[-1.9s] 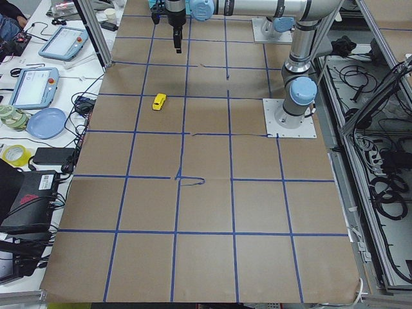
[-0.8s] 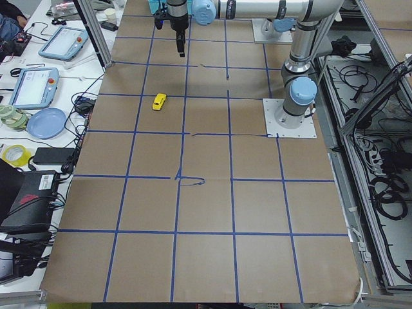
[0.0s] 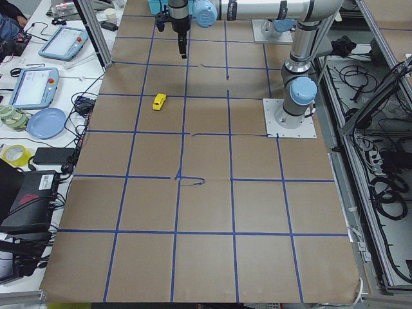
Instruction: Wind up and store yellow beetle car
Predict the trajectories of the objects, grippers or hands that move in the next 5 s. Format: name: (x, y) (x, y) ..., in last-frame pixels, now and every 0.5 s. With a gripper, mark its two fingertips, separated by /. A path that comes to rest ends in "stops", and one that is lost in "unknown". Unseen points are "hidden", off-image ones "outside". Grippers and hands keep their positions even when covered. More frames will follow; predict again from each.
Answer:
robot's left gripper: (185, 58)/(185, 45) (185, 59)/(185, 45) (185, 59)/(186, 45) (185, 59)/(185, 46) (185, 59)/(186, 45) (176, 64)/(175, 50) (165, 78)/(155, 66) (163, 95)/(148, 88) (164, 99)/(149, 94) (167, 101)/(153, 97) (164, 101)/(155, 98)

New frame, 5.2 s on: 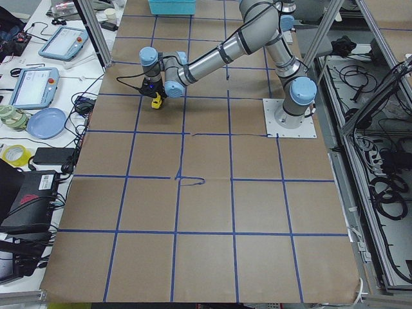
yellow beetle toy car: (158, 100) (157, 91) (157, 93) (158, 96) (157, 103) (155, 112) (155, 117) (156, 122) hidden hidden hidden
robot's left gripper: (162, 99)/(155, 97) (161, 87)/(153, 86) (161, 86)/(154, 85) (162, 93)/(155, 92) (161, 100)/(154, 99) (160, 109)/(152, 107) (160, 121)/(152, 120) (160, 124)/(149, 123) (159, 115)/(142, 111) (155, 88)/(144, 77) (162, 64)/(158, 52)

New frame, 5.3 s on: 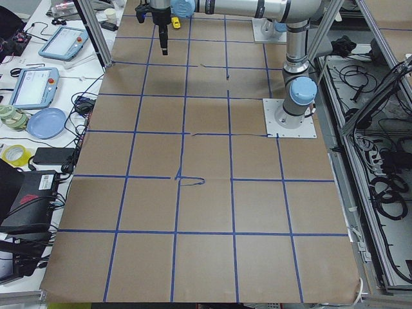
robot's left gripper: (166, 55)/(165, 45) (168, 53)/(170, 41) (174, 57)/(177, 44) (177, 57)/(180, 44) (177, 58)/(180, 45) (175, 60)/(178, 47) stops
robot's right gripper: outside outside outside (186, 1)/outside (184, 7)/(171, 5) (181, 18)/(168, 18) (182, 20)/(170, 22) (181, 23)/(174, 24) (179, 10)/(172, 11) outside outside

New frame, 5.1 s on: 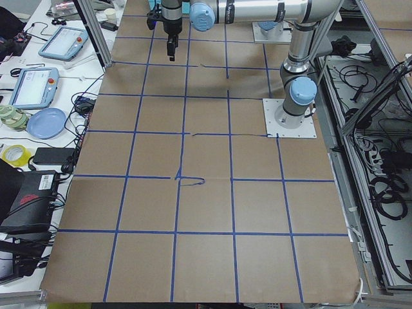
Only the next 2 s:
robot's right gripper: outside outside outside outside (179, 0)/outside

